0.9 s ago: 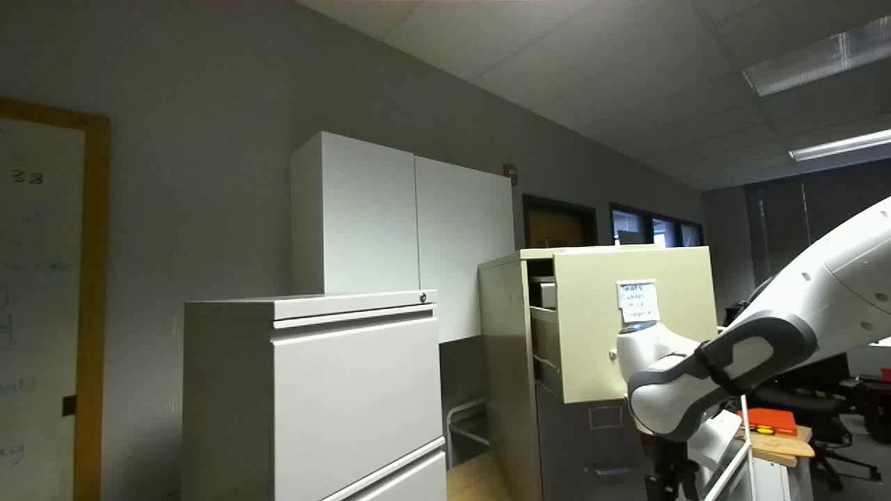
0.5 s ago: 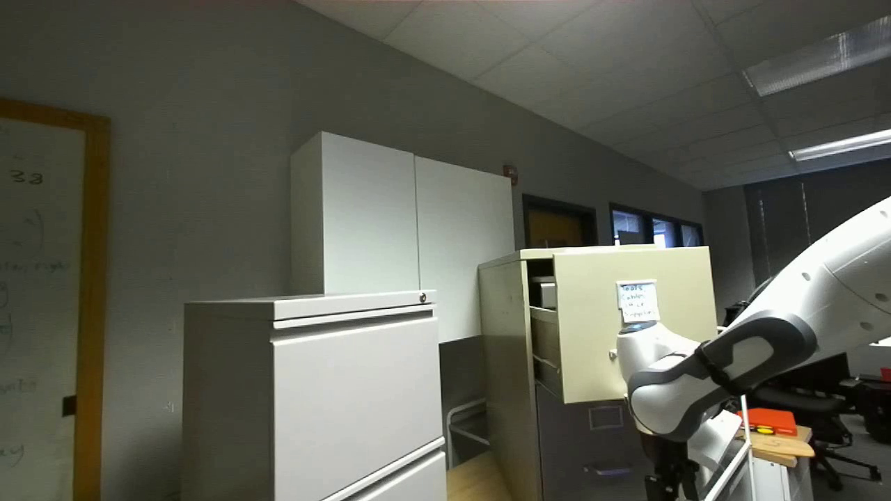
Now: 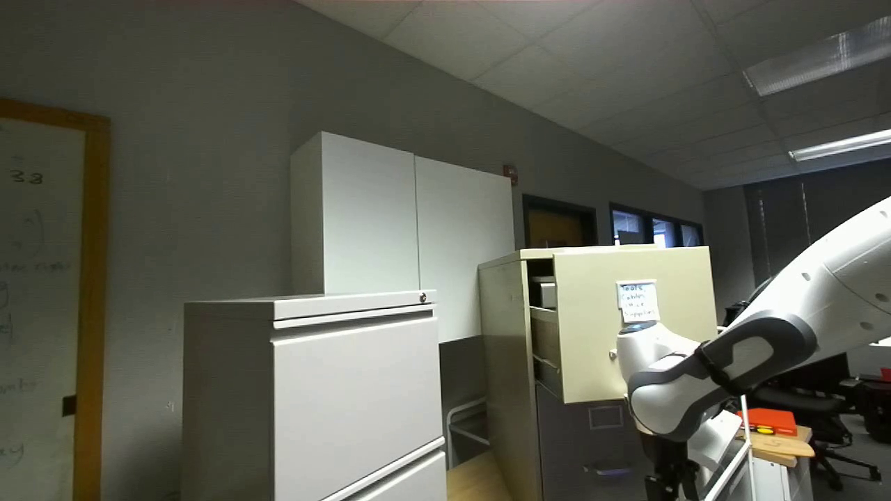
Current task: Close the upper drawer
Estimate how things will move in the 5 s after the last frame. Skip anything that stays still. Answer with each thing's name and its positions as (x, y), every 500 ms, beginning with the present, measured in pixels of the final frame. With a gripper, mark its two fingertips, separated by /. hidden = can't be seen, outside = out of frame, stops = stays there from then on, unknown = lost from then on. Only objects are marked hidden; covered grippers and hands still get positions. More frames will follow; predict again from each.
beige filing cabinet drawer with paper label: (624, 324) (624, 324) (624, 324) (624, 324) (624, 324) (624, 324) (624, 324) (620, 324) (613, 321) (607, 319) (603, 317)
gripper: (695, 500)/outside (691, 497)/outside (676, 491)/(669, 500) (647, 456)/(647, 456) (618, 422)/(618, 422) (591, 377)/(591, 378) (593, 355)/(593, 355) (588, 353)/(588, 353) (578, 350)/(578, 350) (571, 349)/(571, 349) (568, 347)/(568, 348)

